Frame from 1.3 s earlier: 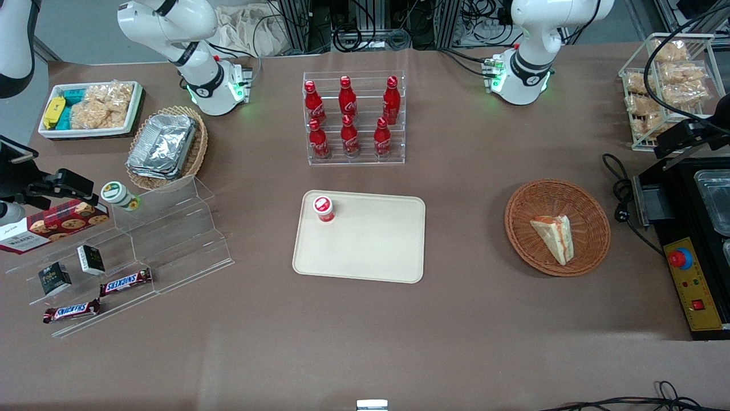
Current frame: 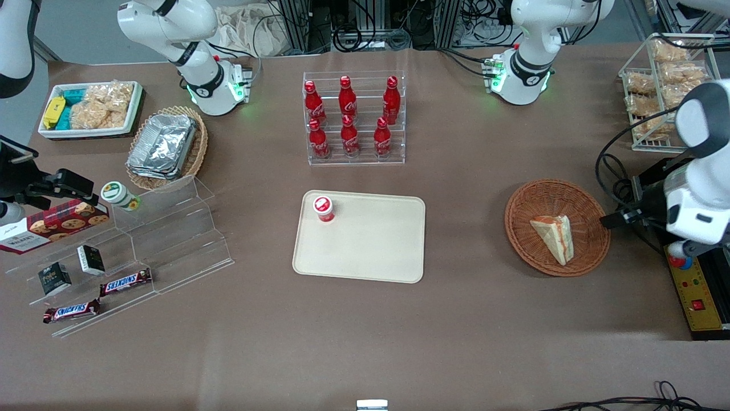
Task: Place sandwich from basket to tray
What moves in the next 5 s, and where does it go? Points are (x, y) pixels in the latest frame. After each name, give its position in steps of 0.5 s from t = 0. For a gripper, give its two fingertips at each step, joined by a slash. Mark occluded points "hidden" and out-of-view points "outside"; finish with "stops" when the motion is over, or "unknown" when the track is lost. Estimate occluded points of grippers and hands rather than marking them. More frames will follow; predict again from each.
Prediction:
wrapped triangular sandwich: (554, 237) (554, 237) (554, 237) (554, 237) (557, 240) (570, 236) (579, 211) (576, 192) hidden hidden hidden
gripper: (608, 229)/(642, 213) (574, 249)/(603, 231) (554, 250)/(580, 234) (548, 248)/(572, 233) (553, 245)/(565, 238) (573, 247)/(584, 240) (583, 216)/(596, 210) (545, 181)/(560, 175) (448, 163)/(463, 160) (401, 212)/(414, 210) (395, 233)/(406, 231)

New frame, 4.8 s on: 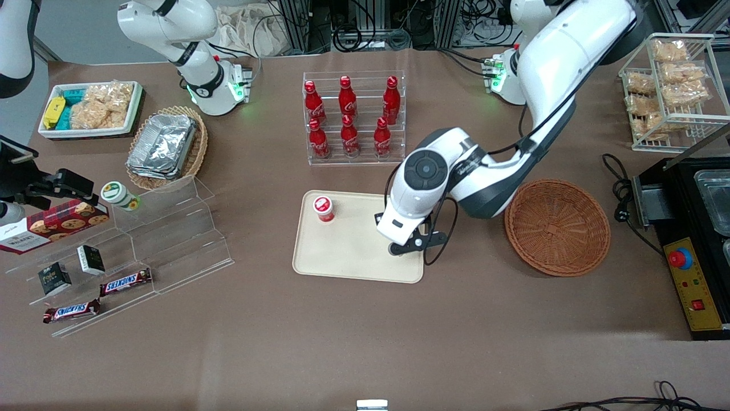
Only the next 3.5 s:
gripper: (394, 229)/(405, 226) (395, 239)/(406, 237) (388, 244)/(412, 237) (398, 255)/(429, 237) (463, 249)/(494, 224) (533, 245)/(568, 223) (591, 229)/(632, 215) (650, 203)/(698, 194)

